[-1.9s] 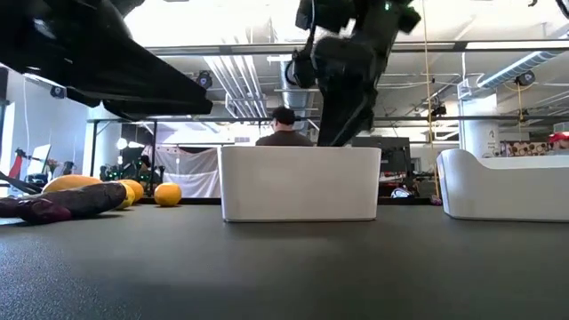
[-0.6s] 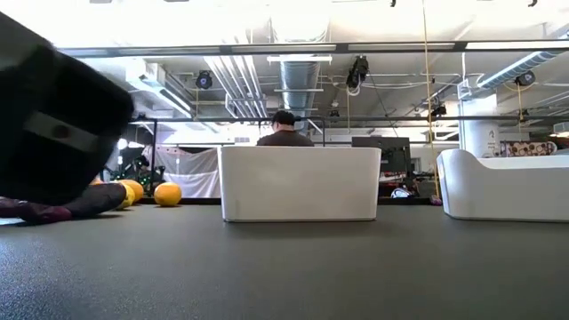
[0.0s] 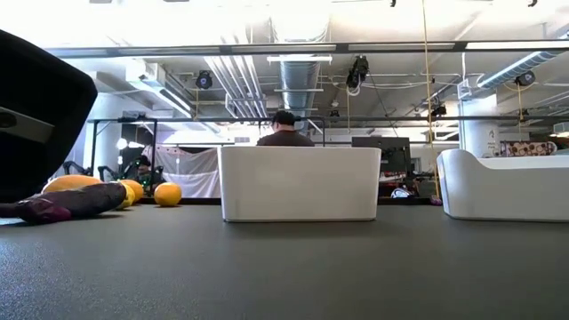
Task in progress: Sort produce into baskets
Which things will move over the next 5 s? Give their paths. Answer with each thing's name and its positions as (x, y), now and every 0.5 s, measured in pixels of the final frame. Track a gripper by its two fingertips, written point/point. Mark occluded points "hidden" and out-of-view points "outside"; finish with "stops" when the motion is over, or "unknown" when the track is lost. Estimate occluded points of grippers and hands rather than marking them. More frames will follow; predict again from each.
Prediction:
small purple vegetable: (437, 201) (437, 201) (437, 201) (437, 201) (437, 201) (437, 201) (437, 201) (437, 201) (437, 201) hidden (432, 128)
left gripper: outside outside outside (204, 209)/(193, 142) (224, 178)/(216, 126) (244, 147)/(240, 109) (264, 116)/(263, 92) (214, 116)/(228, 89) (194, 119)/(209, 95) (205, 106)/(216, 85) (215, 92)/(236, 57)
right gripper: outside outside (532, 52)/(480, 27) (482, 130)/(453, 116) (457, 140)/(442, 129) (433, 150)/(432, 142) (408, 160)/(421, 156) (423, 193)/(438, 190) (428, 203)/(440, 200) (424, 182)/(434, 180) (436, 139)/(447, 136)

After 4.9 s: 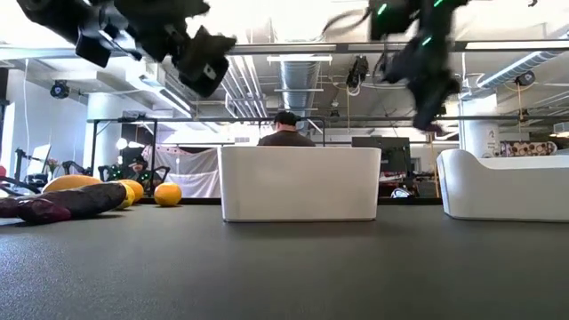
white basket with handle slots: (521, 186) (521, 186) (521, 186) (521, 186) (531, 184) (541, 182) (539, 182) (527, 183) (513, 184) stops
left gripper: (208, 94)/(227, 64) (244, 82)/(274, 27) (286, 51)/(285, 22) (302, 44)/(289, 26) (301, 52)/(288, 35) (291, 53)/(278, 35) (262, 52)/(249, 36) (241, 67)/(229, 50) (236, 78)/(224, 66) (224, 109)/(219, 102) (223, 150)/(223, 144)
right gripper: (419, 129)/(429, 125) (505, 180)/(517, 180) (488, 157)/(495, 155) (478, 158)/(483, 154) (497, 154)/(503, 150) (527, 139)/(533, 135) (529, 141)/(536, 137) (485, 150)/(492, 147) (392, 126)/(396, 122) (312, 129)/(317, 125) (331, 141)/(337, 137)

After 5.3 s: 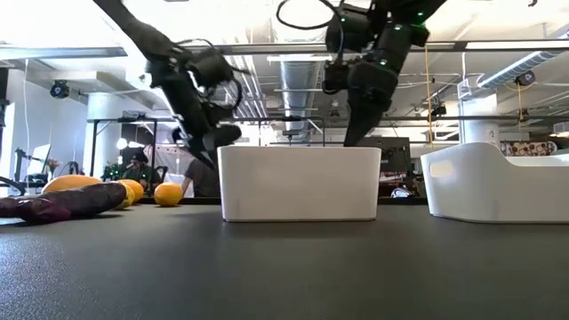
left gripper: (222, 174)/(226, 169) (216, 197)/(228, 196) (242, 196)/(254, 194) (261, 196)/(273, 192) (256, 194)/(267, 191) (280, 185)/(290, 181) (279, 164)/(285, 159) (253, 139)/(252, 134) (227, 113)/(222, 108) (221, 120)/(216, 115) (217, 117)/(212, 112)
right gripper: (343, 148)/(349, 145) (380, 143)/(386, 139) (392, 136)/(397, 132) (392, 138)/(397, 134) (385, 133)/(391, 130) (374, 126)/(380, 124) (354, 126)/(360, 125) (326, 140)/(332, 138) (300, 163)/(309, 162) (302, 193)/(315, 193) (306, 181)/(318, 180)

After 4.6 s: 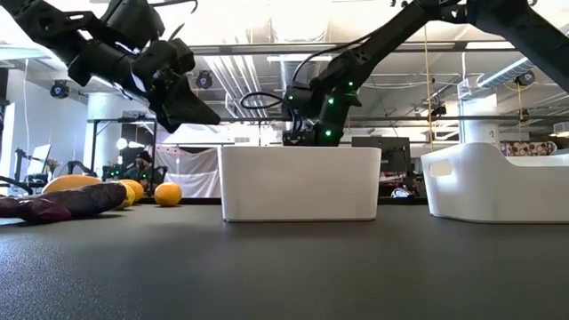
small purple vegetable: hidden hidden (309, 145) (387, 104) hidden hidden hidden hidden hidden hidden hidden
left gripper: (220, 122)/(215, 116) (217, 116)/(212, 111) (214, 111)/(208, 105) (224, 94)/(218, 89) (243, 69)/(239, 63) (244, 57)/(238, 48) (219, 67)/(215, 56) (144, 131)/(154, 122) (56, 194)/(74, 183) (37, 224)/(46, 217) (39, 223)/(48, 217)
right gripper: (302, 199)/(317, 199) (307, 176)/(318, 175) (311, 153)/(320, 151) (392, 107)/(400, 103) (487, 144)/(496, 140) (480, 136)/(489, 133) (410, 71)/(416, 67) (338, 44)/(345, 42) (336, 85)/(352, 85) (348, 84)/(357, 84) (348, 84)/(356, 84)

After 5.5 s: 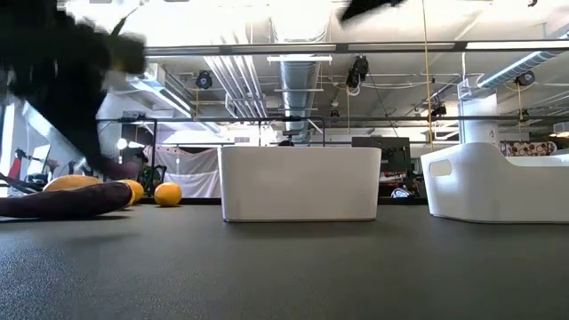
small purple vegetable: (116, 168) (189, 154) (262, 139) (319, 117) (365, 91) (427, 76) hidden hidden hidden hidden hidden
long dark purple eggplant: (68, 203) (68, 203) (68, 203) (68, 203) (68, 203) (68, 203) (68, 203) (68, 203) (68, 203) (68, 202) (87, 181)
left gripper: (100, 172)/(111, 165) (176, 169)/(180, 156) (251, 167)/(250, 146) (273, 167)/(269, 141) (260, 171)/(255, 138) (209, 157)/(211, 114) (98, 150)/(117, 124) (21, 161)/(45, 153) (12, 196)/(28, 187) (22, 219)/(33, 213) (60, 196)/(71, 188)
right gripper: (340, 20)/(345, 16) (331, 83)/(326, 61) (322, 147)/(308, 106) (342, 151)/(327, 109) (382, 114)/(372, 84) (439, 89)/(433, 71) (492, 126)/(484, 114) (497, 143)/(490, 134) (466, 55)/(463, 50) (459, 21)/(455, 15) (462, 28)/(458, 21)

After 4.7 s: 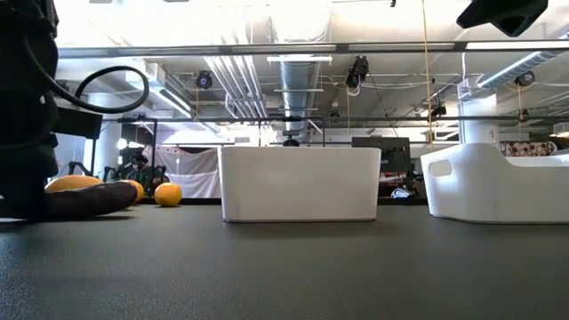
long dark purple eggplant: (68, 202) (137, 122) (252, 102) (321, 206) (341, 213) (342, 215) (373, 170) (453, 104) (498, 107) hidden hidden
left gripper: (28, 220)/(37, 213) (107, 142)/(116, 130) (203, 143)/(214, 113) (249, 264)/(267, 216) (268, 261)/(281, 213) (254, 254)/(272, 201) (196, 199)/(225, 153) (151, 153)/(182, 124) (156, 202)/(183, 167) (225, 217)/(238, 182) (295, 233)/(293, 196)
right gripper: (461, 27)/(457, 20) (454, 26)/(449, 20) (467, 47)/(445, 29) (471, 91)/(434, 62) (387, 116)/(373, 102) (376, 201)/(351, 172) (405, 200)/(397, 153) (484, 110)/(474, 88) (526, 110)/(519, 92) outside outside

